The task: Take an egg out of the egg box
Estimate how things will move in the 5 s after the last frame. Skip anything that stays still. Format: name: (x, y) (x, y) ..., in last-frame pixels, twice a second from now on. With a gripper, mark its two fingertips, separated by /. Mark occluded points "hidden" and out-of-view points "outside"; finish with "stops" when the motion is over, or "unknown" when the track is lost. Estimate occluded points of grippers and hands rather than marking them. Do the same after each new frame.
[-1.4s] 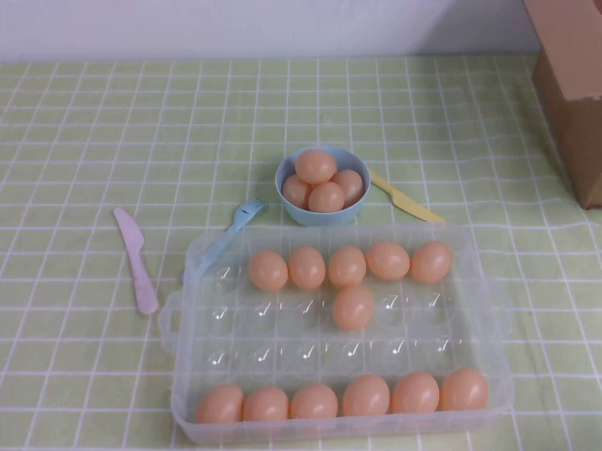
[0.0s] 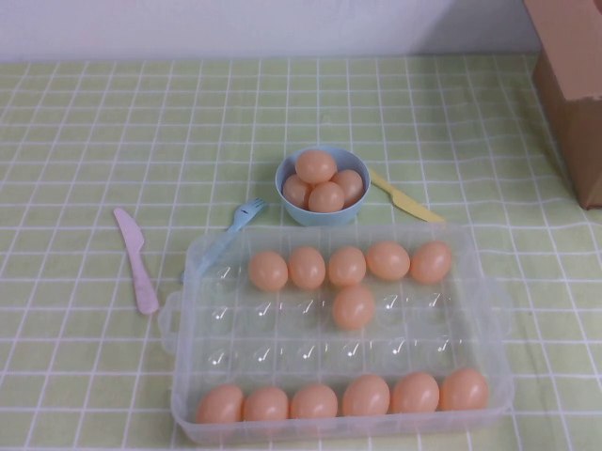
robot's right gripper: outside outside outside outside (502, 348)/(502, 348) (472, 358)/(476, 337) (473, 370)/(471, 336) (473, 377)/(469, 343) (472, 384)/(466, 349) (474, 397)/(465, 350) (473, 406)/(464, 360)

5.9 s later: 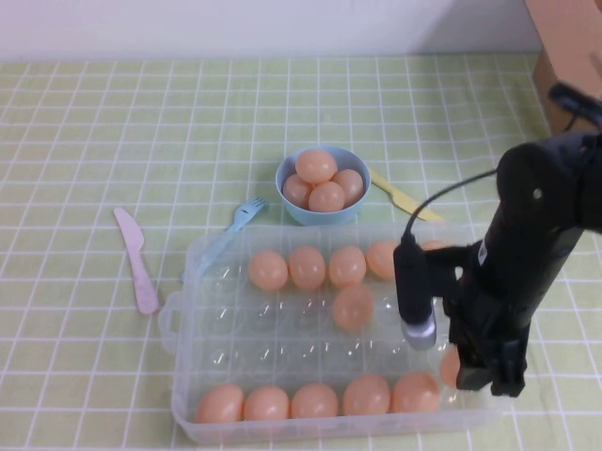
brown egg: (461, 367) (411, 247) (371, 176) (350, 158) (335, 162) stops
brown egg: (316, 166) (316, 166) (316, 166) (310, 163) (295, 156) stops
robot's right gripper: (468, 383)/(462, 348) (413, 249)/(420, 214) (348, 169)/(366, 144) (343, 154)/(365, 136) (329, 161)/(351, 145) (325, 164)/(356, 142) (338, 111)/(361, 97) (381, 123)/(382, 123) (495, 194)/(495, 194) (598, 275)/(598, 275) outside

